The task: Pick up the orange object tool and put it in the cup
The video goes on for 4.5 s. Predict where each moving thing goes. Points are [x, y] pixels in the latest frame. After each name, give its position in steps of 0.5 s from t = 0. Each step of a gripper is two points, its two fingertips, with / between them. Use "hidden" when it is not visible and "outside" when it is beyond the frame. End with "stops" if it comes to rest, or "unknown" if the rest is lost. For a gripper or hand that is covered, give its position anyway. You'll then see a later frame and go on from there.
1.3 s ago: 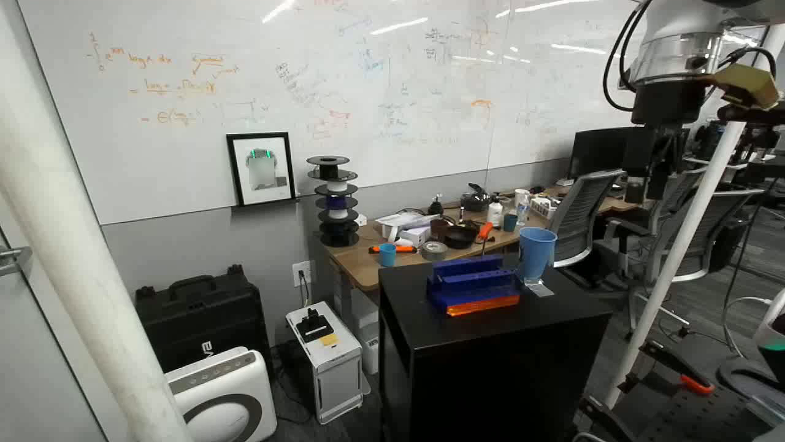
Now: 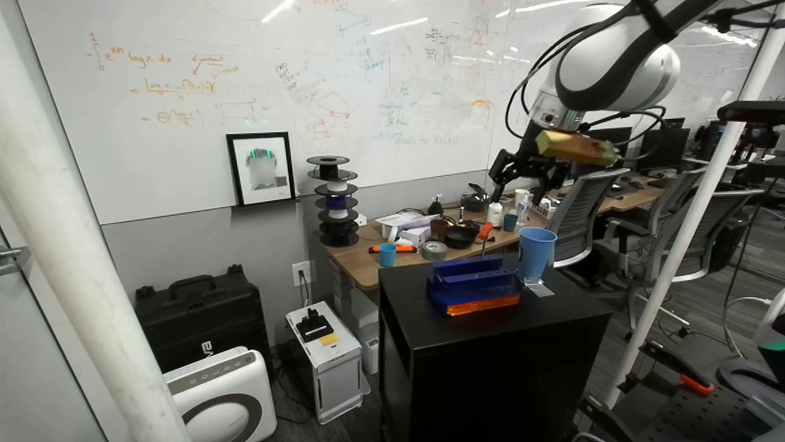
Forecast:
orange-handled screwdriver: [483, 247] [483, 247] [484, 247] [487, 245] [482, 233] [508, 197] [535, 192] [541, 222] [540, 249] [540, 253]
gripper: [534, 203]/[498, 200] [511, 227]/[476, 221] [501, 245]/[477, 240] [490, 241]/[484, 240] [484, 227]/[478, 226] [506, 186]/[499, 185] [547, 174]/[541, 172] [542, 217]/[535, 215] [551, 236]/[533, 233] unknown

